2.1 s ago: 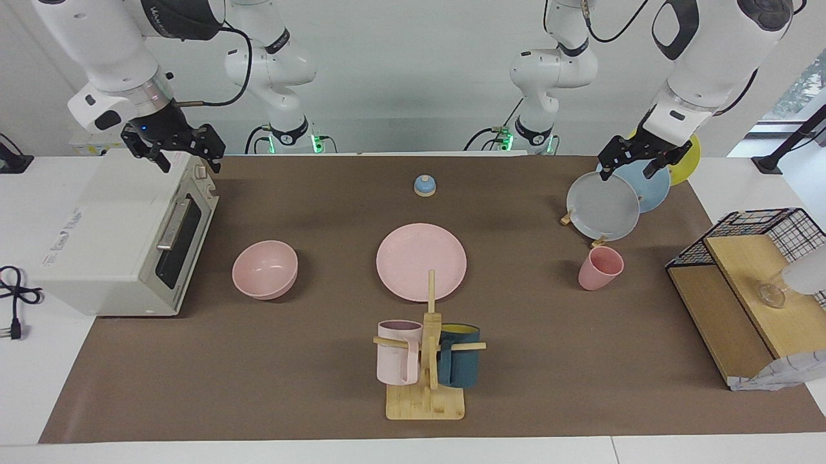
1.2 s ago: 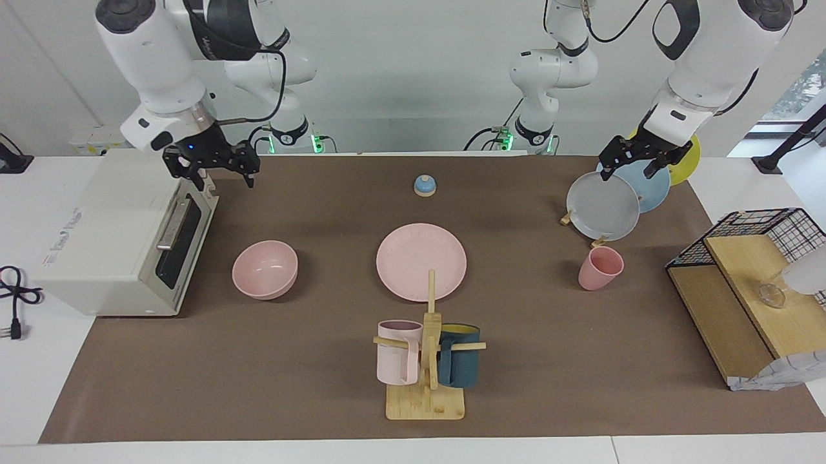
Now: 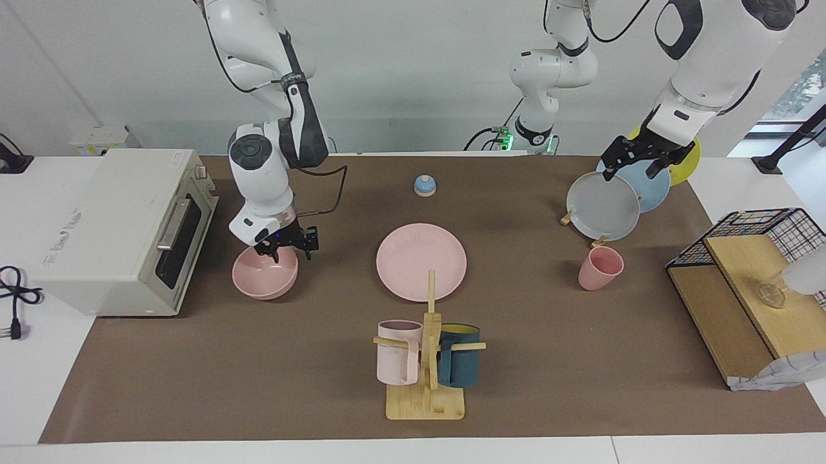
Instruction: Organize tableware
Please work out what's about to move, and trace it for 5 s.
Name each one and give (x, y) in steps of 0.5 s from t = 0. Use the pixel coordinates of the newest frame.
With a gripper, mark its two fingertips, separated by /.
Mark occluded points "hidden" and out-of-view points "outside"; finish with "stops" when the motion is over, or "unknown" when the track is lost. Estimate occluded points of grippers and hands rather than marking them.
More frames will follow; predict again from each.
pink bowl: (265, 269) (265, 269) (281, 263) (327, 254) (405, 248) (418, 246) stops
robot's left gripper: (609, 180)/(649, 177) (609, 180)/(649, 177) (610, 181)/(650, 179) (612, 184)/(653, 182) (608, 216)/(648, 213) (593, 262)/(630, 259) (585, 267)/(621, 264) (579, 265)/(616, 264) (576, 268)/(612, 268) (572, 268)/(607, 269) (580, 271)/(593, 271)
robot's right gripper: (278, 260)/(307, 258) (282, 266)/(309, 263) (306, 262)/(308, 262) (389, 247)/(390, 247) (440, 248)/(442, 248) (446, 252)/(447, 252) (444, 253)/(446, 253) (402, 253)/(428, 255) (290, 216)/(328, 217) (215, 187)/(263, 190) (181, 173)/(227, 176)

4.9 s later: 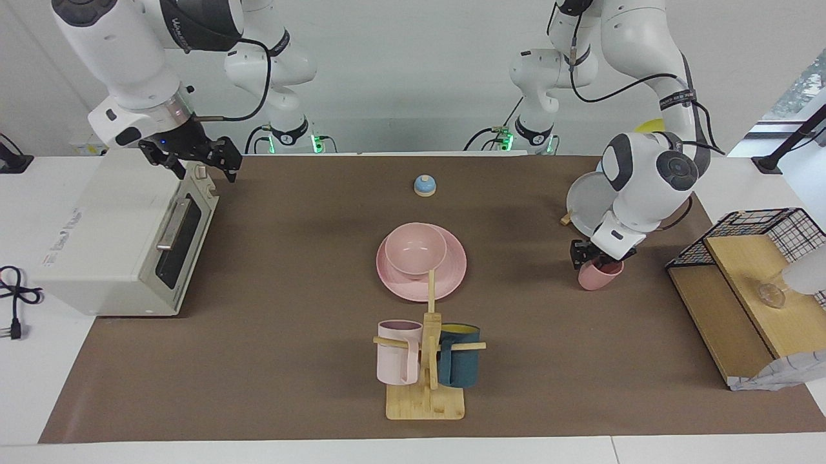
pink handleless cup: (600, 268) (598, 268) (543, 247) (479, 225) (431, 225) (421, 241) (421, 246) stops
robot's left gripper: (576, 270)/(597, 270) (589, 271)/(591, 271) (559, 244)/(561, 244) (440, 219)/(442, 218) (404, 236)/(406, 235) (404, 247)/(405, 247) (403, 253)/(405, 253) (394, 257)/(415, 250) (428, 238)/(464, 225) (569, 198)/(609, 189) (597, 173)/(636, 169)
robot's right gripper: (186, 177)/(232, 180) (173, 170)/(221, 171) (169, 171)/(217, 170) (162, 167)/(209, 166) stops

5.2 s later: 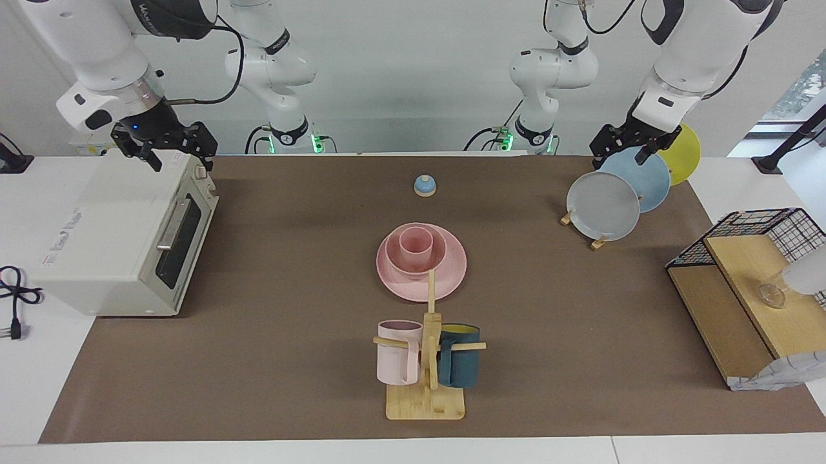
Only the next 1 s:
robot's left gripper: (598, 168)/(638, 163) (606, 146)/(648, 141) (599, 159)/(641, 155)

